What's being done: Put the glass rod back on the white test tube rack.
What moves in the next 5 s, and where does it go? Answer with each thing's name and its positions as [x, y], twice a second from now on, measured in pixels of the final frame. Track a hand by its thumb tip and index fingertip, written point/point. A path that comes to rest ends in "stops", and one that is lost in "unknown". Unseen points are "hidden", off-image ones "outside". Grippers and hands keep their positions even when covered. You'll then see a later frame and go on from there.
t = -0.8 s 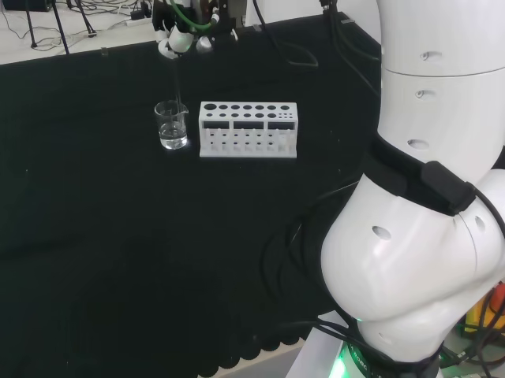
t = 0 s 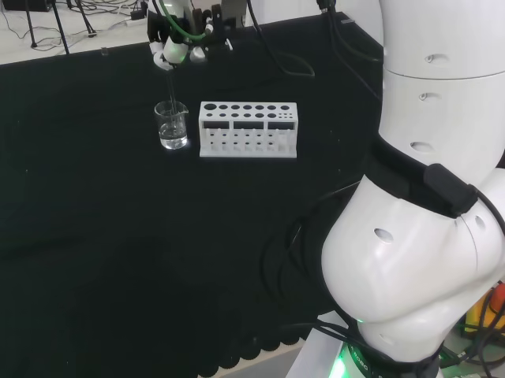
clear glass rod: [171, 98] [172, 66] [185, 43] [212, 37] [224, 43] [218, 51] [214, 57] [217, 61] [220, 64] [222, 69] [224, 81]
five-fingered robot hand: [170, 61]/[166, 66] [172, 26]/[166, 31] [186, 4]/[179, 7] [215, 0]/[208, 1] [227, 4]/[221, 9] [221, 11]/[215, 16] [217, 18]/[210, 23] [219, 21]/[213, 26] [222, 25]/[216, 30] [224, 30]/[219, 36] [226, 43]/[221, 49]

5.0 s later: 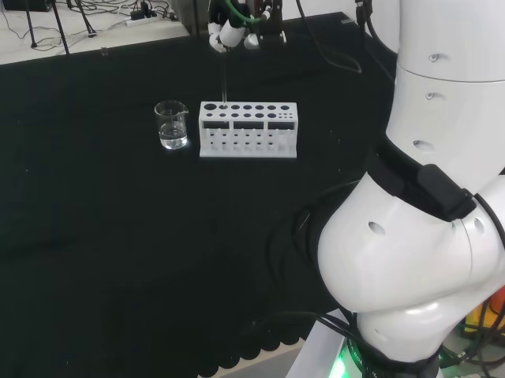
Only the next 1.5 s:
clear glass rod: [224, 81] [225, 91] [224, 96] [223, 99]
five-fingered robot hand: [226, 43]/[221, 49] [230, 54]/[224, 59] [229, 59]/[222, 65] [227, 62]/[221, 67]

